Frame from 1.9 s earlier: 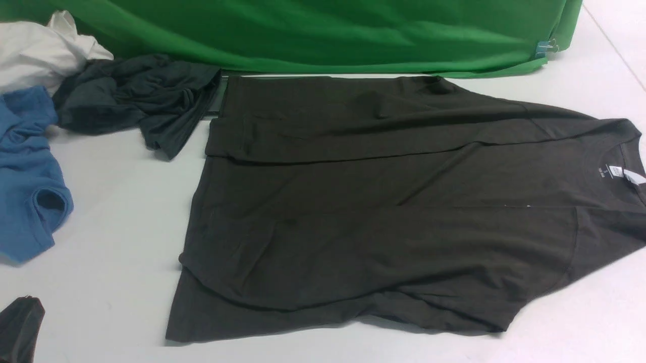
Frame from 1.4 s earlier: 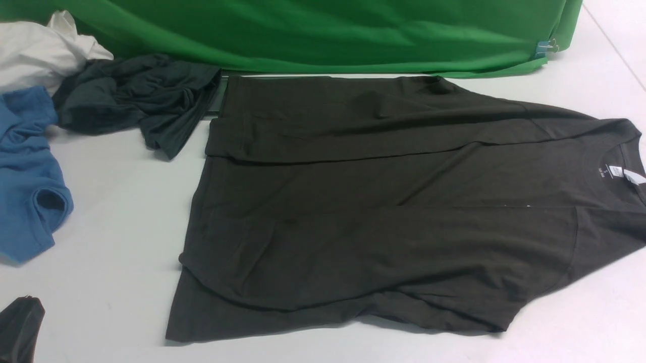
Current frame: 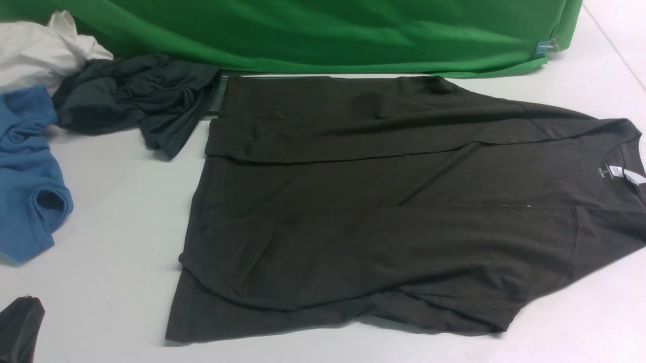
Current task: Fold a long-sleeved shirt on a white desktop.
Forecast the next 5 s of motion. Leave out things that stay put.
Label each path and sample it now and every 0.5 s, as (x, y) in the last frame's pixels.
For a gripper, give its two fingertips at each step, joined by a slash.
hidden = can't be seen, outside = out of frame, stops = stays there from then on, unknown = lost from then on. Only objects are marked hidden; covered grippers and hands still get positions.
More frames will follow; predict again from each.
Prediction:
robot's left gripper: (26, 310)/(28, 310) (25, 310)/(28, 310) outside outside outside outside (45, 242)/(47, 242) (212, 119)/(213, 119) (152, 81)/(153, 81) (191, 205)/(209, 210) (207, 221)/(233, 227)
robot's right gripper: outside outside outside outside outside outside outside (639, 67)/outside (534, 216)/(555, 210) stops

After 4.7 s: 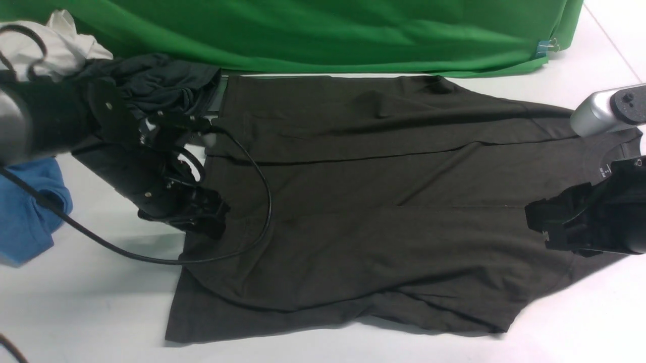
robot's left gripper: (194, 224)/(220, 232) (212, 215)/(237, 221) (222, 224)/(231, 226) (223, 210)/(226, 210) (221, 174)/(224, 174) (226, 93)/(229, 94) (225, 43)/(228, 44) (228, 97)/(231, 97) (205, 113)/(228, 115) (198, 114)/(234, 108) (210, 126)/(242, 119)

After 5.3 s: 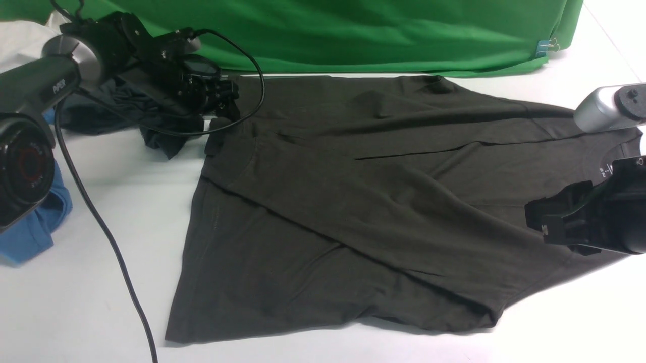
robot's left gripper: (205, 124)/(237, 118) (215, 115)/(220, 114) (229, 61)/(230, 61) (191, 108)/(202, 106) (207, 126)/(226, 121) (221, 124)/(222, 123) (238, 80)/(240, 79) (269, 27)/(270, 26) (230, 16)/(232, 16) (215, 80)/(217, 80) (191, 69)/(193, 69)
robot's right gripper: (531, 214)/(552, 210) (531, 216)/(552, 212) (532, 221)/(553, 217) (533, 222)/(553, 219) (534, 228)/(555, 224) (534, 228)/(555, 224) (534, 228)/(555, 224) (534, 228)/(555, 224) (535, 232)/(556, 229) (537, 239)/(558, 235) (541, 254)/(562, 249)

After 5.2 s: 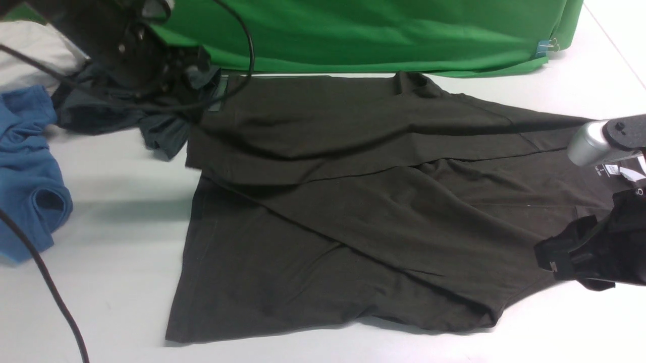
black long-sleeved shirt: (391, 203) (391, 203) (391, 203) (391, 203) (390, 203) (386, 207) (385, 210) (388, 217) (397, 242) (400, 216) (395, 185)
robot's left gripper: (194, 114)/(196, 114) (133, 157)/(161, 157) (130, 304)/(181, 294) (180, 332)/(212, 318) (186, 322)/(190, 321) (172, 310)/(176, 309) (169, 311)/(173, 310) (165, 304)/(169, 303) (140, 346)/(144, 346) (144, 219)/(148, 219) (196, 103)/(199, 102)
robot's right gripper: (541, 255)/(562, 250) (536, 238)/(557, 231) (527, 234)/(561, 218) (526, 231)/(561, 214) (520, 303)/(539, 264) (499, 357)/(501, 313) (479, 337)/(480, 328) (514, 312)/(515, 309) outside (527, 235)/(528, 232) (470, 107)/(471, 105)

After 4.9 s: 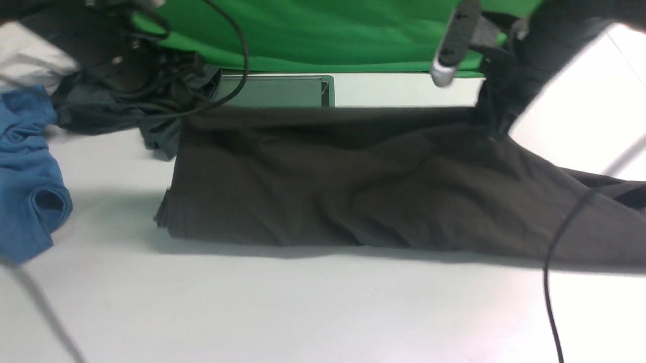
black long-sleeved shirt: (394, 186) (402, 184) (402, 184) (402, 184) (379, 189) (357, 195) (321, 201) (384, 181) (462, 191) (490, 202) (490, 202)
robot's left gripper: (185, 107)/(189, 106) (199, 110)/(225, 109) (142, 106)/(191, 104) (164, 185)/(211, 172) (182, 210)/(218, 197) (182, 212)/(188, 210) (99, 233)/(106, 229) (271, 32)/(278, 30) (598, 212)/(610, 215) (533, 146)/(587, 173) outside
robot's right gripper: (480, 116)/(480, 114) (451, 130)/(462, 116) outside (534, 123)/(565, 115) (533, 130)/(564, 122) (543, 95)/(566, 90) (574, 124)/(576, 124) (601, 100)/(605, 100) outside (645, 50)/outside (512, 95)/(544, 78)

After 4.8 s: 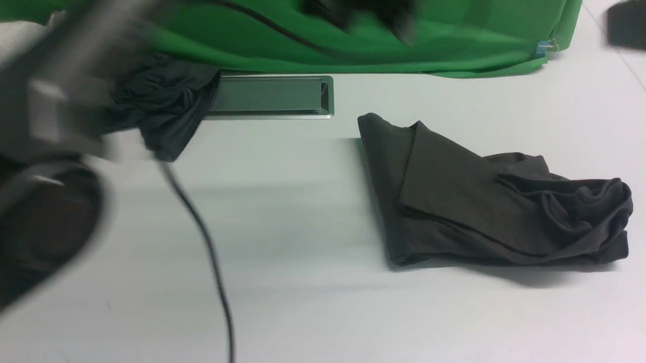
black long-sleeved shirt: (490, 202) (490, 202) (490, 202) (490, 202) (490, 202) (497, 202) (503, 202) (507, 202) (520, 203) (520, 204) (465, 207)
robot's left gripper: (348, 18)/(404, 27) (196, 108)/(227, 111) (182, 139)/(197, 139) (182, 138)/(197, 139) (185, 139)/(200, 141) (188, 138)/(203, 140) (192, 136)/(208, 137) (195, 134)/(214, 134) (200, 135)/(233, 133) (200, 133)/(237, 131) (200, 147)/(237, 147)
robot's right gripper: (603, 32)/outside (411, 180)/(439, 155) (392, 208)/(410, 191) (399, 210)/(405, 205) (442, 160)/(443, 160) (603, 84)/(604, 84) outside (553, 145)/(573, 141) outside (517, 175)/(532, 171) (372, 220)/(373, 219)

